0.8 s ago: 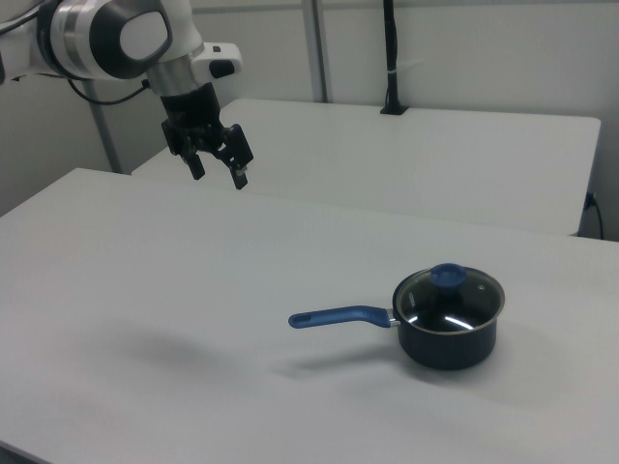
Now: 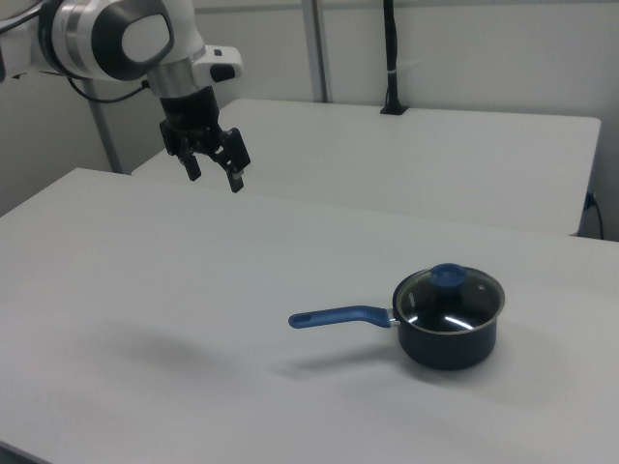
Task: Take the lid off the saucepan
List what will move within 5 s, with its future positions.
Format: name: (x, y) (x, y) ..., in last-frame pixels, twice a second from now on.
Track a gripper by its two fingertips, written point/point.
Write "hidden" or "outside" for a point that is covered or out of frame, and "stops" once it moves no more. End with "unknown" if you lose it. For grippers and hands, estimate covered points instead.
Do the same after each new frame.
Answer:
glass lid with blue knob: (450, 299) (450, 299) (450, 299) (450, 299) (440, 294) (395, 273) (351, 253) (290, 262) (211, 306) (217, 319) (217, 322)
gripper: (238, 189)/(199, 179) (266, 203)/(233, 187) (395, 247)/(386, 208) (451, 287)/(442, 245) (456, 294)/(444, 259) (458, 294)/(449, 270) (427, 258)/(417, 237) (257, 239)/(246, 225) (212, 298)/(200, 285) (223, 311)/(208, 296) (226, 313)/(206, 293)

